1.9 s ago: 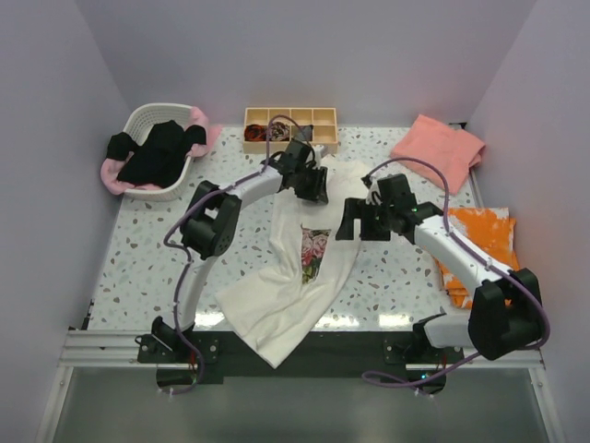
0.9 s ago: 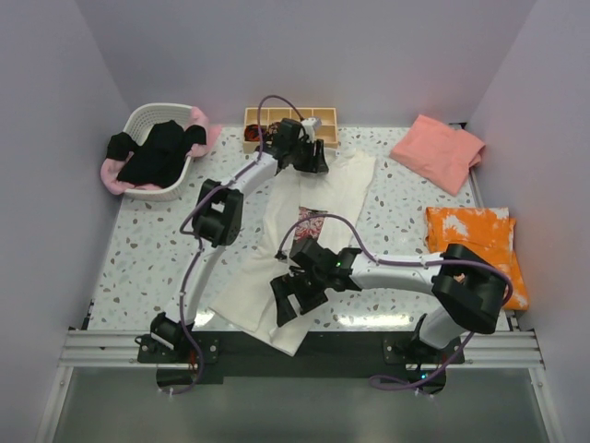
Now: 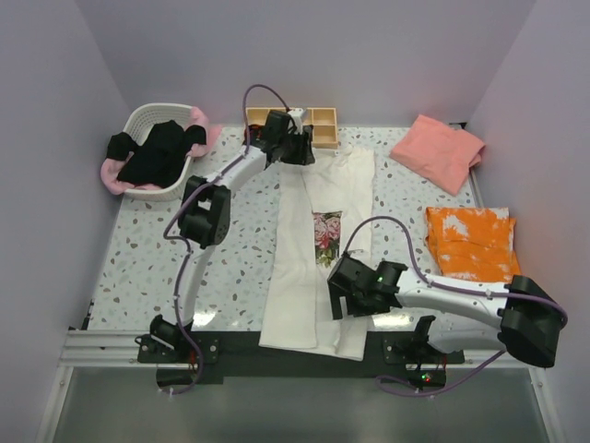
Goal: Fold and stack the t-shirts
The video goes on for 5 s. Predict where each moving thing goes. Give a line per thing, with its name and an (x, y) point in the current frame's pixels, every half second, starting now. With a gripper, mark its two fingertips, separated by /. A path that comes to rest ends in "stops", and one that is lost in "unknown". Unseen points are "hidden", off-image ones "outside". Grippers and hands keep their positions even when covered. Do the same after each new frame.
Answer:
robot's left gripper: (302, 159)/(314, 160) (289, 150)/(299, 151) (288, 249)/(297, 251) (279, 258)/(287, 260) (265, 262)/(274, 262) (306, 271)/(313, 275) (329, 314)/(333, 320) (337, 332)/(341, 340) (321, 334)/(325, 340) (316, 295)/(325, 304) (263, 277)/(280, 282)
robot's right gripper: (336, 315)/(368, 311) (326, 294)/(357, 287) (354, 263)/(386, 264) (356, 260)/(389, 262) (346, 271)/(378, 272) (344, 260)/(376, 260) (355, 236)/(387, 239) (351, 237)/(383, 240) (353, 239)/(384, 242) (356, 244)/(388, 247) (356, 267)/(387, 271)

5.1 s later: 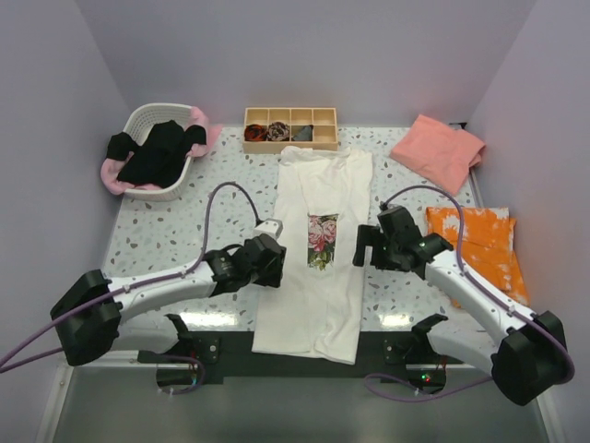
white t-shirt with floral print: (316, 255) (316, 255) (314, 249) (310, 242) (307, 237) (305, 234) (305, 234) (305, 234) (309, 234) (312, 235) (314, 237)
robot's left gripper: (263, 271)/(281, 275) (289, 209)/(303, 211) (302, 203)/(313, 204) (297, 175)/(308, 175) (289, 184)/(300, 185) (249, 234)/(261, 233) (240, 281)/(252, 279) (235, 293)/(246, 290) (248, 298)/(248, 298) (265, 310)/(266, 310) (257, 313)/(268, 312)
robot's right gripper: (354, 261)/(384, 264) (321, 219)/(349, 221) (317, 203)/(344, 206) (312, 180)/(338, 184) (321, 186)/(348, 188) (331, 253)/(359, 256) (320, 302)/(348, 305) (314, 311)/(337, 315) (333, 313)/(333, 313) (346, 312)/(356, 315) (349, 317)/(364, 321)

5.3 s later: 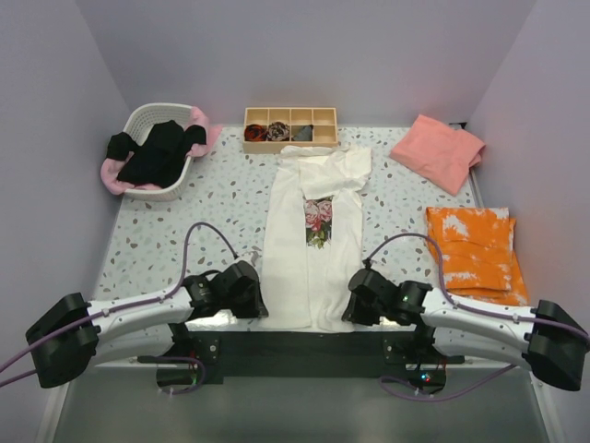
white t-shirt with floral print: (315, 238) (315, 234) (317, 223) (317, 211) (314, 212) stops
robot's left gripper: (264, 315)/(266, 314) (261, 312)/(261, 312) (270, 286)/(270, 286) (272, 255)/(272, 255) (270, 238)/(270, 238) (274, 236)/(275, 236) (275, 236)/(275, 235) (275, 228)/(275, 228) (272, 221)/(272, 221) (270, 217)/(273, 216) (264, 202)/(274, 201)
robot's right gripper: (344, 319)/(347, 320) (346, 305)/(346, 305) (350, 281)/(352, 282) (358, 254)/(360, 254) (346, 237)/(354, 237) (342, 259)/(353, 261) (341, 261)/(345, 262) (346, 249)/(346, 249) (350, 236)/(350, 236) (346, 230)/(356, 233) (333, 214)/(354, 218)

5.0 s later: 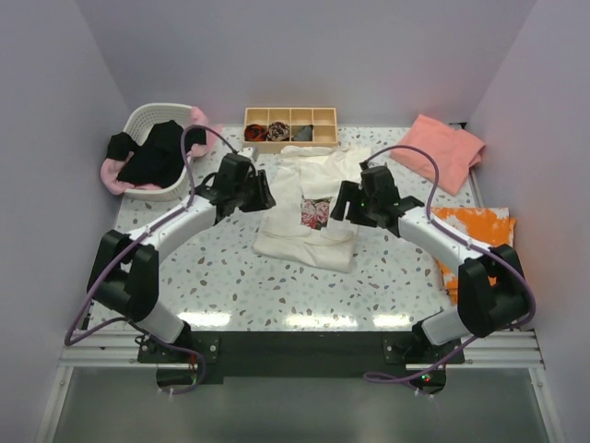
white t-shirt with floral print: (314, 208) (314, 208) (314, 208) (314, 208) (315, 207) (315, 206) (315, 206) (315, 206) (317, 208) (313, 229) (308, 241)
robot's left gripper: (264, 205)/(274, 203) (272, 237)/(280, 237) (273, 244)/(281, 243) (275, 237)/(282, 236) (279, 215)/(286, 215) (273, 198)/(282, 197) (254, 229)/(264, 228) (257, 246)/(268, 246) (274, 249)/(274, 249) (276, 290)/(276, 290) (266, 310)/(266, 310)
robot's right gripper: (332, 215)/(352, 219) (317, 233)/(337, 236) (316, 247)/(336, 250) (319, 238)/(341, 241) (326, 225)/(348, 228) (328, 203)/(352, 206) (342, 229)/(367, 234) (339, 252)/(360, 260) (342, 258)/(342, 259) (348, 279)/(348, 279) (353, 306)/(353, 306)

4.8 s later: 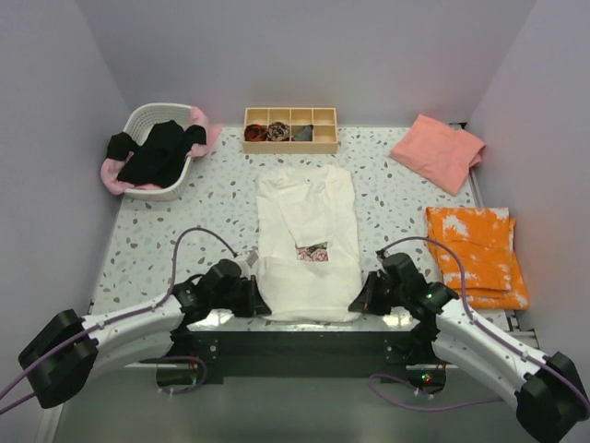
white t-shirt with floral print: (309, 245) (308, 237) (309, 217) (311, 207) (306, 201) (306, 200) (306, 200) (306, 200) (302, 194) (295, 191) (294, 191)
robot's left gripper: (269, 311)/(269, 311) (269, 292)/(269, 292) (271, 239)/(271, 239) (274, 200)/(274, 200) (263, 176)/(269, 174) (253, 160)/(264, 156) (292, 195)/(300, 193) (290, 181)/(298, 180) (278, 170)/(287, 170) (248, 164)/(257, 163) (241, 189)/(251, 186)
robot's right gripper: (350, 308)/(351, 308) (351, 289)/(351, 289) (349, 233)/(349, 234) (343, 190)/(344, 190) (327, 163)/(348, 171) (338, 150)/(359, 157) (316, 181)/(336, 187) (312, 167)/(331, 172) (309, 158)/(329, 163) (328, 160)/(349, 164) (328, 176)/(348, 179)

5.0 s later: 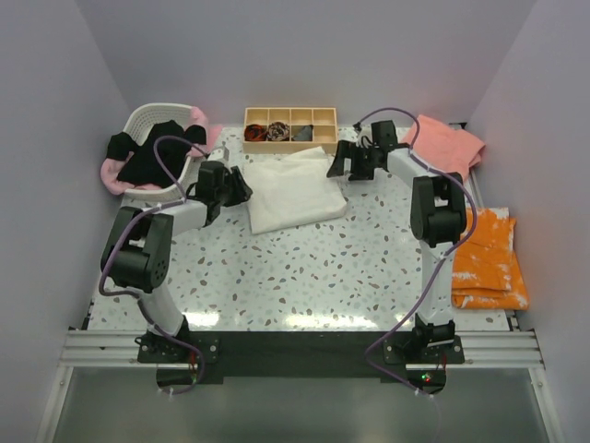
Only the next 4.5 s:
white t-shirt with floral print: (294, 191) (294, 191) (293, 196) (324, 184) (368, 161) (401, 145) (435, 143) (441, 145) (437, 150) (437, 150)
robot's left gripper: (241, 193)/(251, 191) (257, 197)/(266, 195) (261, 199)/(269, 197) (258, 209)/(267, 207) (265, 214)/(274, 212) (268, 212)/(276, 210) (269, 210)/(278, 208) (271, 210)/(279, 208) (268, 211)/(276, 210) (253, 199)/(265, 198)
robot's right gripper: (327, 176)/(348, 179) (307, 186)/(324, 186) (307, 198)/(308, 198) (344, 181)/(346, 181) (394, 148)/(397, 149) (426, 136)/(428, 137) (468, 146)/(469, 147) (466, 134)/(483, 151) (449, 137)/(470, 155) (435, 155)/(461, 170)

